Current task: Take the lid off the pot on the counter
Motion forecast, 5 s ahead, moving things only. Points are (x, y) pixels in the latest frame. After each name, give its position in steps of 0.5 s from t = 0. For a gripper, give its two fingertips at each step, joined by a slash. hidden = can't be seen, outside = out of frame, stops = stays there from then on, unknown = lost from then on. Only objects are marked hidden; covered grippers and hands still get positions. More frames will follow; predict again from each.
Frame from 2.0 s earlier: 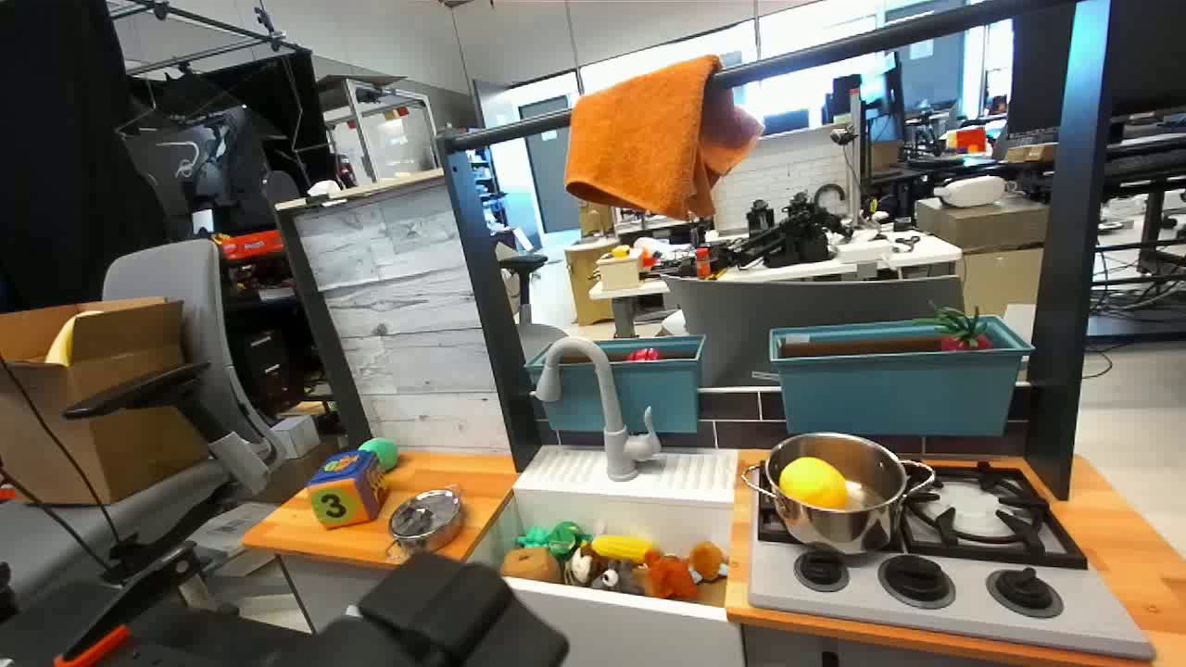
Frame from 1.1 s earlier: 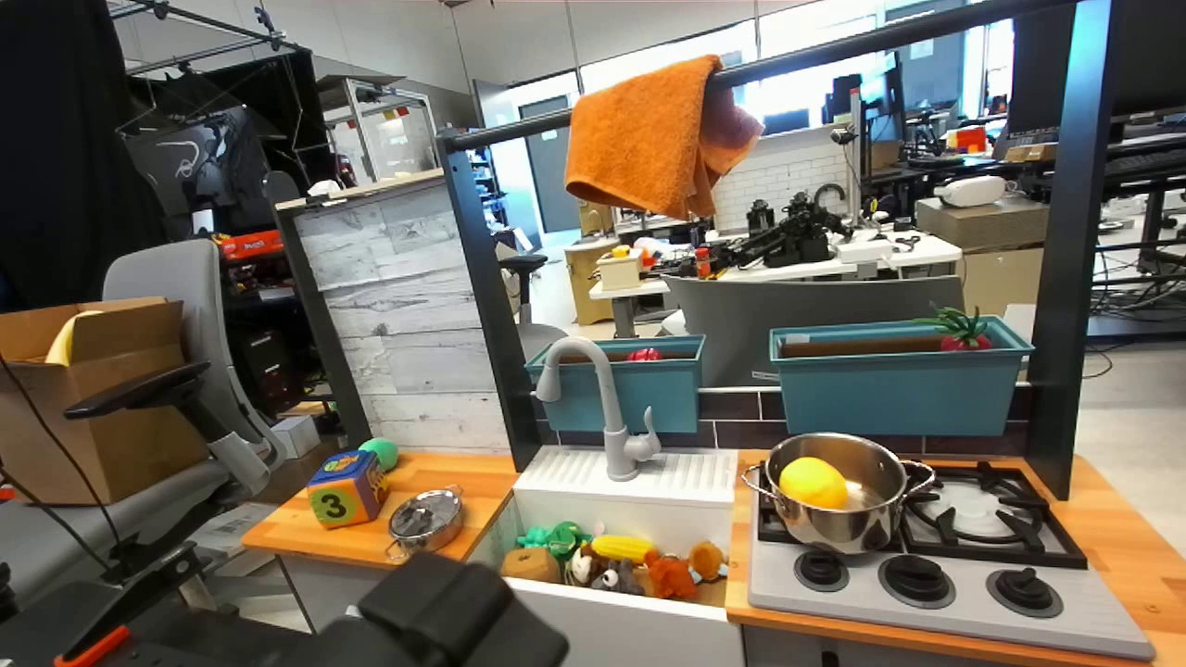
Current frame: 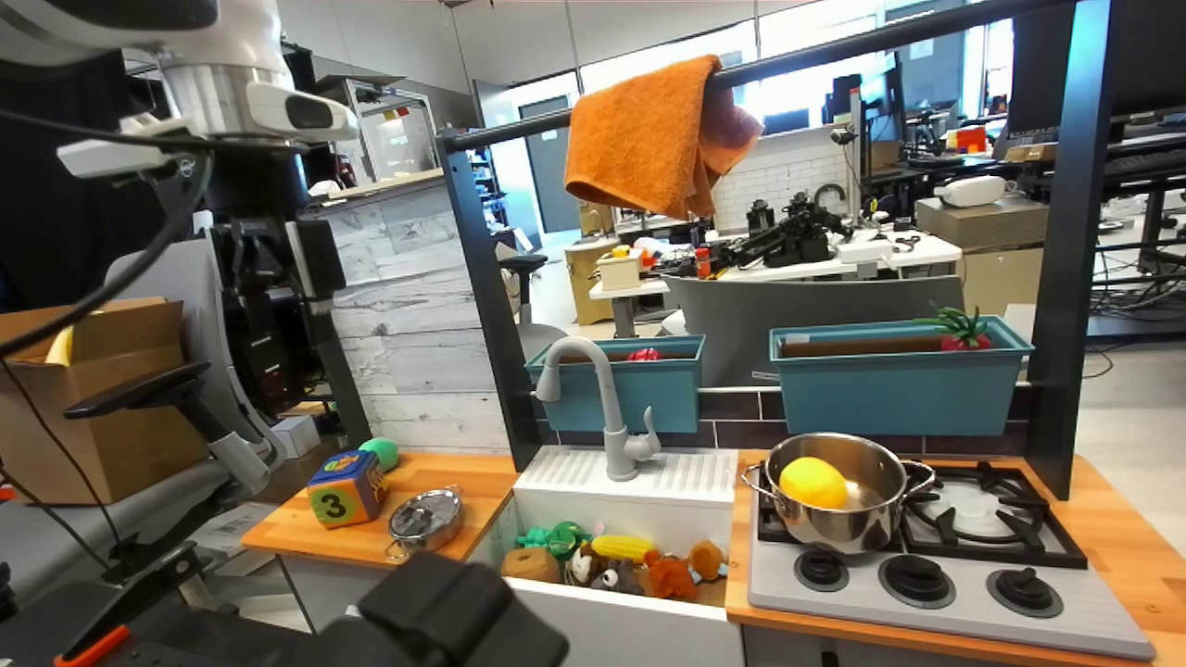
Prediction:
gripper: (323, 338)/(270, 332) (358, 387)/(305, 380) (401, 412)/(347, 408) (439, 442)/(386, 441) (463, 467)/(412, 468) (452, 478)/(402, 480) (453, 495)/(402, 497) (451, 502)/(406, 503) (445, 507)/(413, 508) (429, 509)/(428, 509) (430, 509)/(426, 509)

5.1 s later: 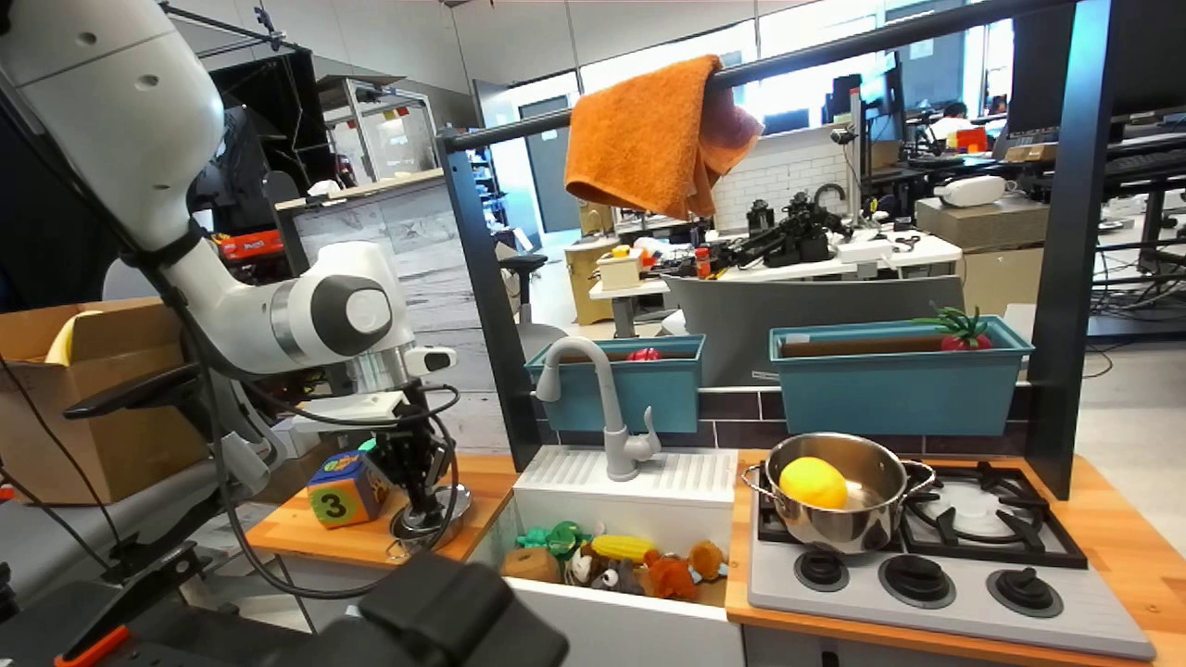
gripper: (432, 508)/(424, 508) (448, 500)/(410, 502) (454, 494)/(401, 497) (455, 490)/(402, 494) (469, 485)/(417, 486) (527, 473)/(477, 472) (535, 483)/(485, 481) (536, 479)/(486, 478) (522, 466)/(472, 467) (515, 477)/(461, 478) (499, 452)/(441, 451)

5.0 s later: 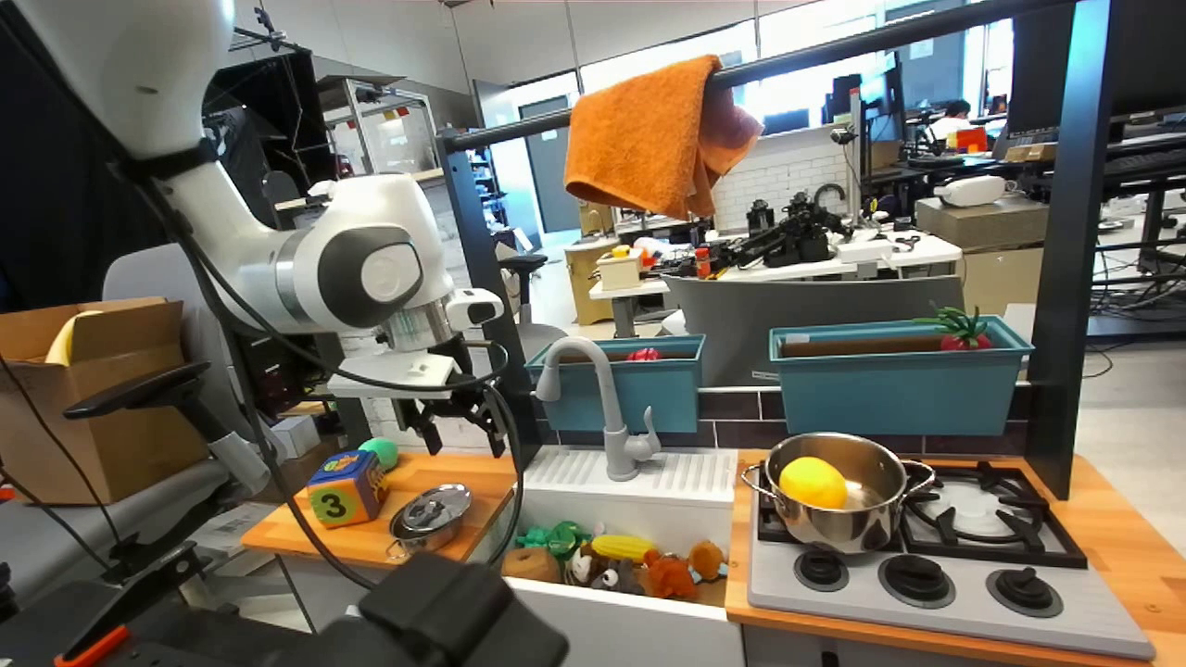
small steel pot lid: (432, 508) (432, 508) (432, 508) (432, 507) (432, 503) (432, 500) (432, 500) (434, 484) (446, 426) (474, 408) (480, 423)
gripper: (499, 452)/(441, 451) (474, 468)/(410, 465) (471, 491)/(410, 488) (471, 506)/(419, 504) (471, 496)/(432, 494) (471, 493)/(433, 492) (471, 493)/(433, 492) (468, 487)/(430, 486) (483, 422)/(444, 420) (509, 405)/(472, 401) (519, 432)/(484, 425)

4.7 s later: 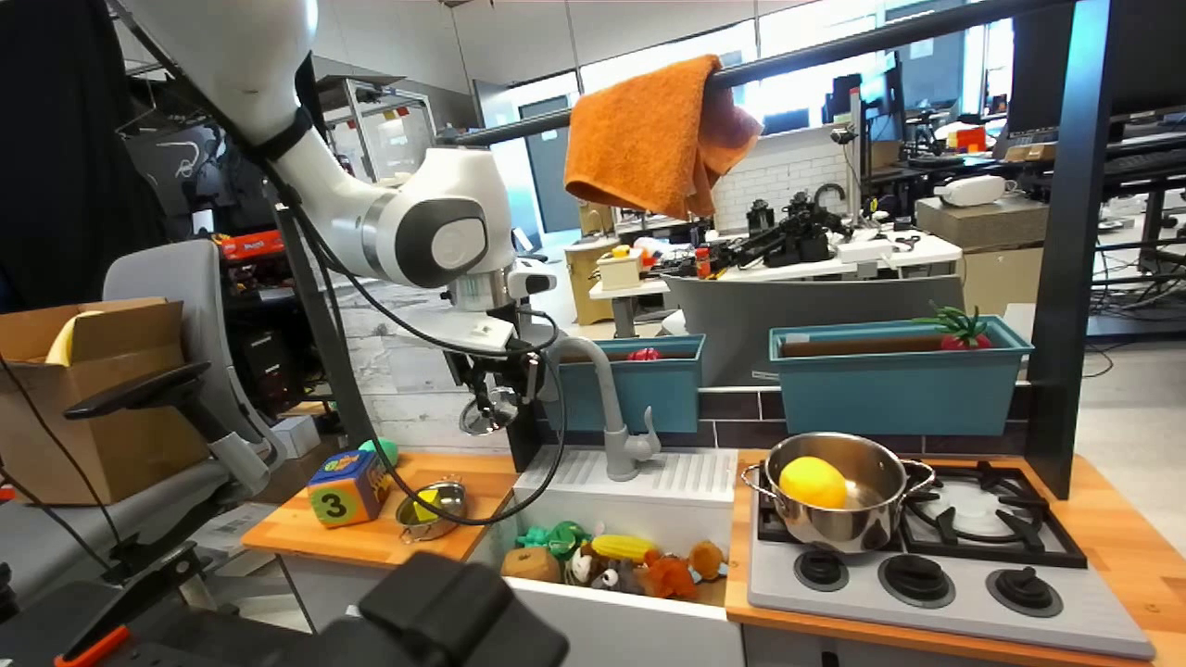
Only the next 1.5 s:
small steel pot lid: (489, 411) (472, 433) (471, 449) (477, 464)
gripper: (523, 413)/(486, 407) (507, 444)/(473, 437) (501, 449)/(468, 443) (511, 466)/(478, 460)

